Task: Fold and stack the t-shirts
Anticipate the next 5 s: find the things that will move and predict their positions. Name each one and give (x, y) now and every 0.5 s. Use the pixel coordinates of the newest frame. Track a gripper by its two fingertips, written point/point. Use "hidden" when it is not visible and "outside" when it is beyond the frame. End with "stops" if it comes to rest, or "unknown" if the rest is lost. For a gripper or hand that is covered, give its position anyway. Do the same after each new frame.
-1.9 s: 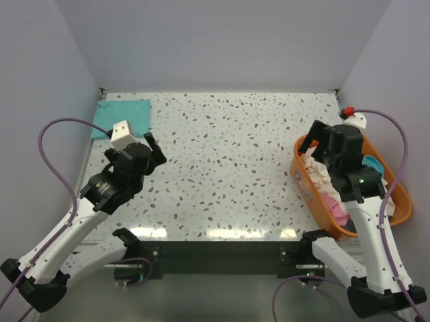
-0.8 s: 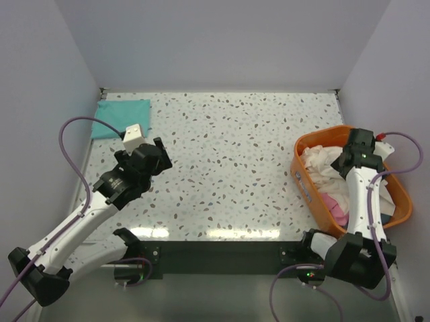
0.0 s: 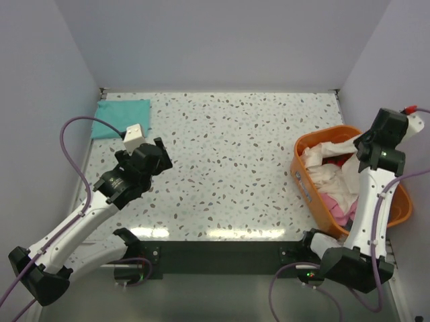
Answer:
white t-shirt with red Coca-Cola print: (340, 172) (306, 104) (210, 107) (203, 145) (211, 157) (218, 158) (218, 158) (203, 139) (218, 111) (210, 118) (200, 100)
robot's left gripper: (140, 163)/(165, 155) (140, 163)/(164, 154) (134, 163)/(159, 154) (118, 170)/(142, 156) (140, 166)/(161, 155) (158, 165)/(177, 156) (174, 158)/(174, 158) (150, 107)/(150, 107) (67, 62)/(67, 62) (123, 44)/(123, 44) (92, 47)/(92, 47)
robot's right gripper: (366, 143)/(366, 143) (310, 41)/(310, 42) (180, 59)/(180, 59) (233, 114)/(234, 114) (258, 151)/(258, 151) (259, 151)/(259, 151) (258, 154)/(258, 154) (263, 127)/(263, 127) (318, 72)/(319, 72) (265, 47)/(266, 47) (276, 51)/(276, 51)

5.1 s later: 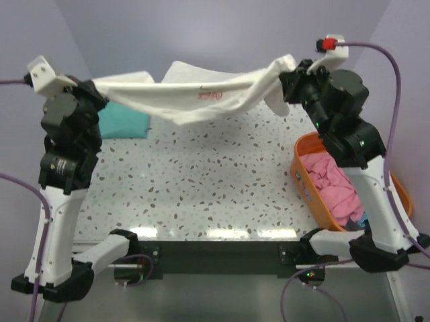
white t-shirt with red Coca-Cola print: (198, 93) (212, 157) (212, 158) (213, 158) (217, 168) (218, 165) (214, 162) (214, 162) (207, 153) (204, 145) (203, 142)
robot's left gripper: (92, 80)/(92, 80) (111, 177)/(132, 161) (137, 169)/(157, 157) (154, 182)/(175, 173) (174, 144)/(193, 138) (200, 116)/(218, 114) (179, 128)/(200, 127) (167, 188)/(188, 184) (157, 175)/(177, 169) (159, 147)/(179, 142) (149, 140)/(171, 132)
robot's right gripper: (281, 73)/(282, 73) (256, 185)/(278, 185) (243, 174)/(266, 171) (236, 180)/(257, 177) (201, 217)/(222, 210) (173, 217)/(194, 204) (238, 182)/(261, 182) (255, 188)/(259, 188) (224, 165)/(226, 165) (218, 166)/(241, 162) (231, 177)/(250, 178)

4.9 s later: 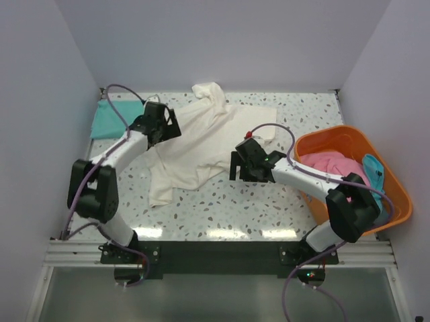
white t-shirt with red Coca-Cola print: (203, 142) (203, 142) (204, 142) (209, 145) (214, 149) stops
robot's left gripper: (156, 139)/(177, 132) (137, 197)/(158, 186) (142, 209)/(161, 196) (149, 203)/(162, 194) (155, 199)/(155, 199) (150, 190)/(151, 190) stops
robot's right gripper: (232, 177)/(253, 178) (226, 170)/(239, 172) (231, 171)/(232, 171) (250, 184)/(251, 184) (266, 196)/(267, 196) (265, 198)/(276, 199) (266, 202)/(278, 205) (262, 203)/(262, 203) (253, 180)/(253, 180) (241, 177)/(253, 177) (248, 181)/(250, 181)

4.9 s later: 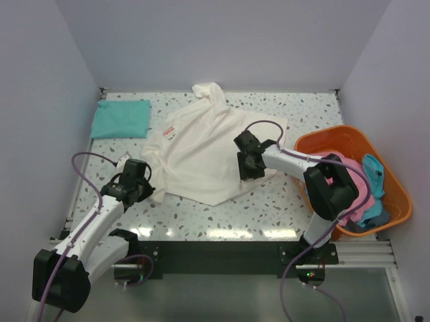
white t-shirt with red Coca-Cola print: (214, 150) (215, 152) (218, 155) (219, 156) (219, 156) (218, 153) (207, 140) (196, 144) (196, 166) (211, 177) (211, 176)
robot's left gripper: (149, 191)/(150, 191) (149, 191)/(149, 191) (148, 191)/(148, 191) (149, 191)/(149, 191) (150, 191)/(150, 190) (150, 193)/(150, 192) (138, 131)/(138, 131) (36, 84)/(36, 84) (100, 60)/(101, 60) (158, 101)/(178, 97) (149, 109)/(171, 105)
robot's right gripper: (244, 179)/(253, 178) (255, 186)/(255, 186) (256, 201)/(274, 201) (258, 214)/(279, 215) (253, 220)/(267, 222) (261, 220)/(261, 220) (265, 147)/(265, 147) (315, 110)/(315, 110) (308, 99)/(308, 99) (262, 104)/(276, 107) (245, 124)/(267, 127)

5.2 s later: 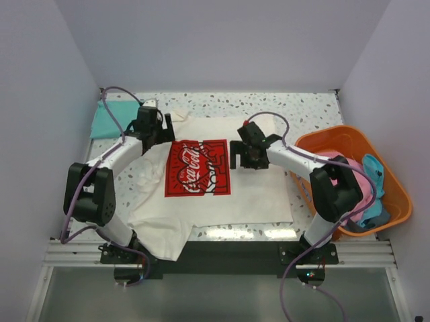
white t-shirt with red Coca-Cola print: (211, 176) (211, 176) (212, 175) (212, 175) (212, 174) (212, 167) (214, 155) stops
robot's left gripper: (150, 139)/(172, 135) (155, 151)/(175, 147) (152, 140)/(171, 136) (156, 132)/(176, 127) (172, 126)/(190, 123) (174, 110)/(193, 108) (175, 101)/(193, 99) (174, 93)/(192, 90) (177, 156)/(201, 155) (168, 227)/(191, 231) (169, 229)/(181, 231)
robot's right gripper: (233, 167)/(255, 167) (245, 178)/(267, 180) (252, 174)/(273, 179) (246, 156)/(268, 158) (242, 127)/(262, 131) (245, 118)/(264, 122) (249, 107)/(267, 111) (244, 103)/(264, 105) (244, 142)/(266, 144) (255, 159)/(278, 163) (257, 171)/(280, 176)

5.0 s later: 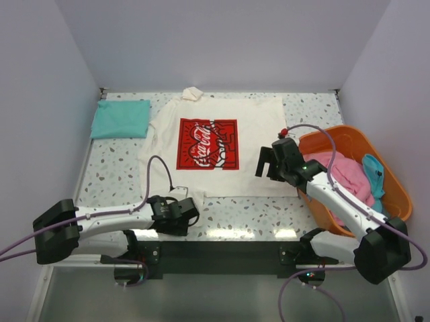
robot's left gripper: (168, 229)/(182, 231) (172, 227)/(172, 227) (154, 208)/(154, 208) (146, 205)/(146, 205) (147, 204)/(147, 204) (148, 204)/(148, 204) (149, 203)/(149, 203) (150, 203)/(150, 203) (150, 203)/(150, 203) (150, 203)/(150, 203) (153, 206)/(153, 206)
robot's right gripper: (257, 171)/(280, 175) (262, 183)/(284, 190) (260, 194)/(281, 204) (268, 191)/(288, 204) (269, 185)/(288, 198) (259, 188)/(278, 198) (257, 194)/(277, 203) (262, 193)/(281, 203) (267, 187)/(285, 199) (274, 194)/(277, 196) (280, 203)/(280, 203)

